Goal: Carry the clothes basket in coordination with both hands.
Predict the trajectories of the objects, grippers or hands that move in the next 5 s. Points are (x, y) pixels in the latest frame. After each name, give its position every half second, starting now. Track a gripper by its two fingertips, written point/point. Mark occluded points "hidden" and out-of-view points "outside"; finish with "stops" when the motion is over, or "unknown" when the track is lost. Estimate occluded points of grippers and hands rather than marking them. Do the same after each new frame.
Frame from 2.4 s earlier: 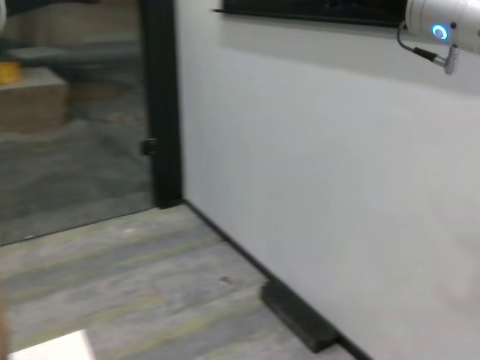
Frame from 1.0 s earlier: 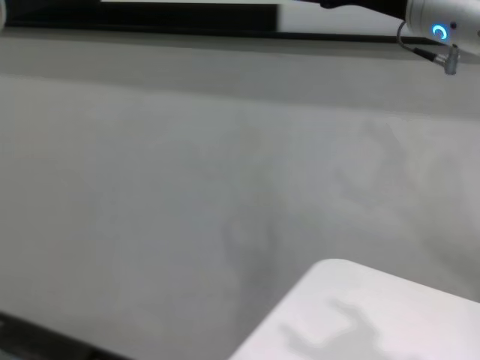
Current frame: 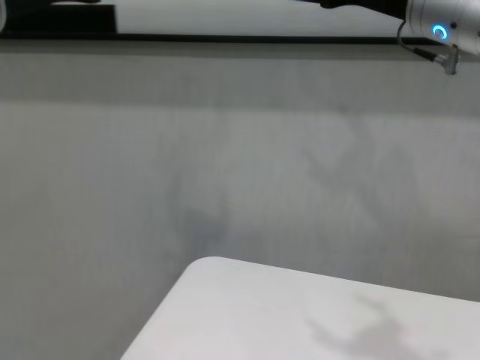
robot's left gripper: outside outside outside outside outside outside outside outside/(154, 7) (96, 0)/(158, 13) stops
robot's right gripper: outside outside outside outside outside outside (274, 14)/(327, 7) (266, 23)/(320, 20) stops

